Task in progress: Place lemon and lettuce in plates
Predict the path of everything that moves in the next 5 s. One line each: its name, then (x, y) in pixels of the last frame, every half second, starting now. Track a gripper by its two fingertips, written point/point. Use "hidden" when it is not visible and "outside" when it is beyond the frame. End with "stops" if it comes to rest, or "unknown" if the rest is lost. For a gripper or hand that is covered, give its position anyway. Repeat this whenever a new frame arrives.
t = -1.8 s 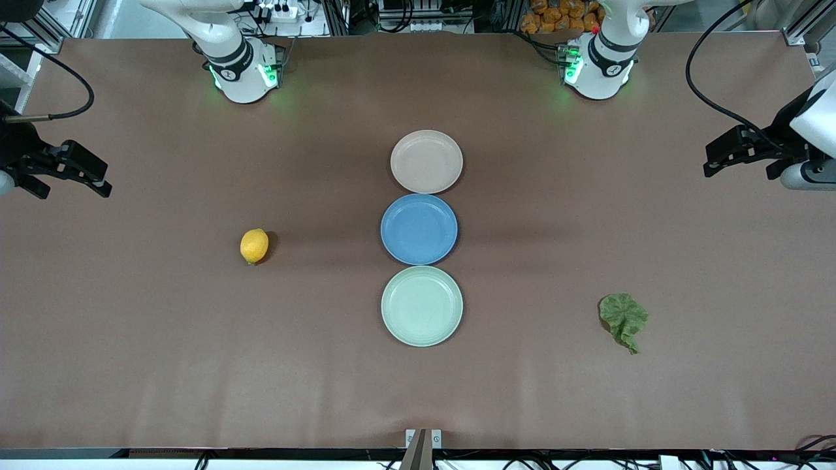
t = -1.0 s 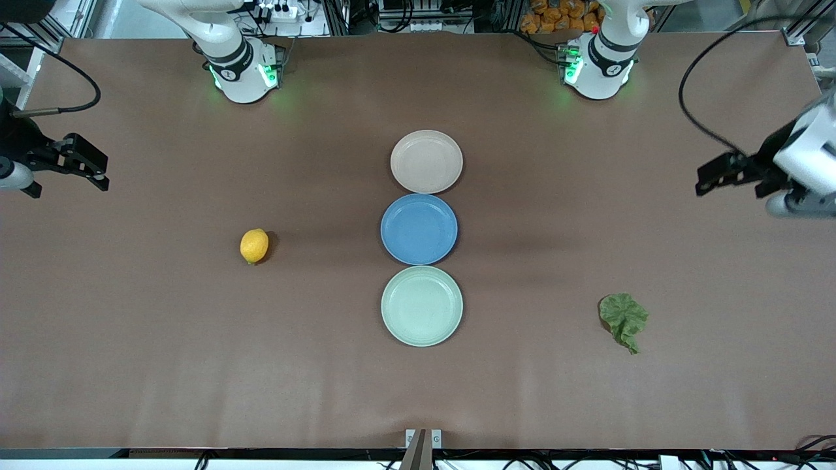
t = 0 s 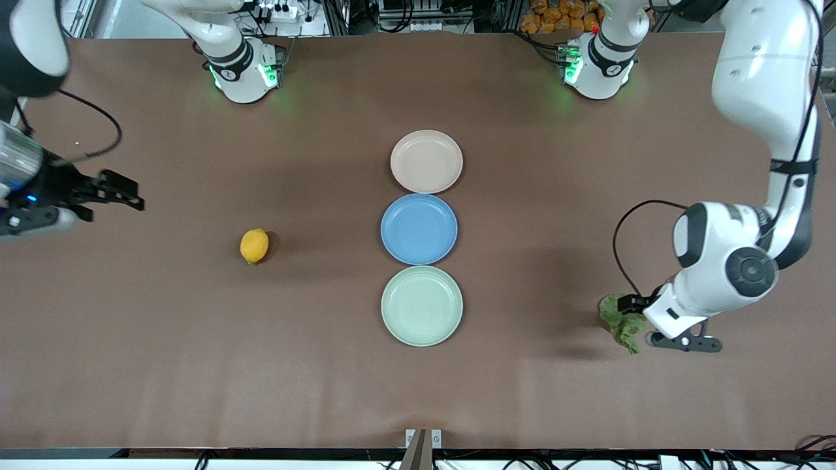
yellow lemon: (255, 245) (255, 245) (255, 245) (255, 245) (255, 245) (252, 245) (260, 237) (291, 222) (352, 198) (403, 178) (413, 176)
green lettuce leaf: (623, 320) (623, 320) (623, 320) (624, 321) (620, 329) (570, 327) (497, 315) (444, 308) (426, 314) stops
robot's left gripper: (626, 311)/(666, 315) (611, 319)/(647, 322) (606, 327)/(637, 330) (614, 331)/(625, 332) (616, 338)/(619, 339) (566, 336)/(568, 336) (492, 319)/(494, 319) (436, 316)/(438, 316) (425, 317)/(434, 317) (414, 303)/(447, 300) (477, 308)/(518, 302)
robot's right gripper: (93, 216)/(140, 206) (176, 228)/(215, 221) (214, 238)/(246, 236) (228, 245)/(260, 245) (233, 244)/(264, 246) (242, 245)/(263, 246) (242, 241)/(262, 243) (281, 221)/(302, 225) (345, 195)/(366, 202) (396, 172)/(417, 179) (403, 172)/(422, 180)

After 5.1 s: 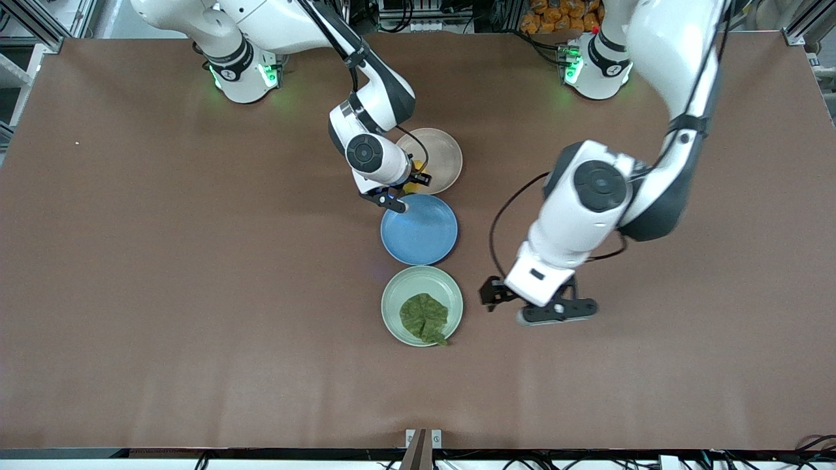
robot's left gripper: (488, 308)/(530, 303) (584, 283)/(634, 280) (663, 241)/(719, 240) (689, 204)/(748, 201) (699, 181)/(757, 177) (717, 163)/(770, 157) (714, 160)/(766, 154) (709, 160)/(762, 155) (711, 161)/(764, 155) (713, 162)/(766, 156) (722, 175)/(778, 169)
robot's right gripper: (403, 172)/(423, 179) (401, 167)/(429, 178) (378, 168)/(411, 181) (271, 226)/(308, 236) (161, 223)/(204, 229) (122, 191)/(169, 195) (81, 187)/(129, 195) stops

